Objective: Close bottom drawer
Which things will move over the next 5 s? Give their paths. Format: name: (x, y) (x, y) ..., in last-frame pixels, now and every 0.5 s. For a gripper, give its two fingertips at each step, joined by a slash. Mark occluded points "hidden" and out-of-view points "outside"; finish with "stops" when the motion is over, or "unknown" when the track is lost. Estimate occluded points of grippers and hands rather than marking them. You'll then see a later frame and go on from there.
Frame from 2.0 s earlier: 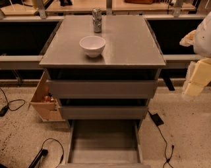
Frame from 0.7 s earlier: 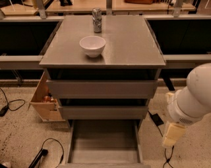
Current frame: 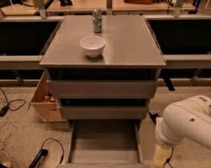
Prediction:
robot gripper: (158, 167)/(158, 119) (153, 167)/(153, 126) (150, 167)/(151, 130) (142, 167)/(143, 145) (137, 167)/(139, 155) (135, 167)/(137, 160) (135, 167)/(137, 161) (133, 167)/(136, 163) outside outside outside

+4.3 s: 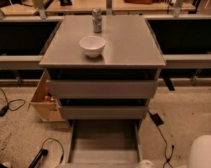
grey cabinet drawer: (104, 145) (104, 144) (104, 143) (104, 141) (105, 136) (104, 132) (104, 131) (104, 128) (104, 126) (104, 123) (104, 122)
robot gripper: outside outside outside (121, 167)/(121, 164) (119, 162)/(119, 158) (118, 159)/(119, 155) (118, 158)/(119, 153) (117, 153)/(118, 149) (116, 149)/(117, 146) (116, 146)/(117, 142) (115, 143)/(116, 140)

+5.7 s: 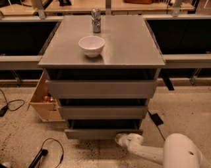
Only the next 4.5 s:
grey cabinet drawer: (104, 120) (104, 119) (104, 119) (104, 119) (104, 118) (104, 117) stops
robot gripper: (116, 139)/(117, 136) (116, 137)/(117, 134) (116, 136)/(117, 133) (116, 138)/(117, 133) (115, 142)/(117, 133) (116, 144)/(118, 131) (116, 146)/(118, 129) (118, 140)/(120, 131) (126, 137)/(126, 134) (129, 135)/(129, 132)

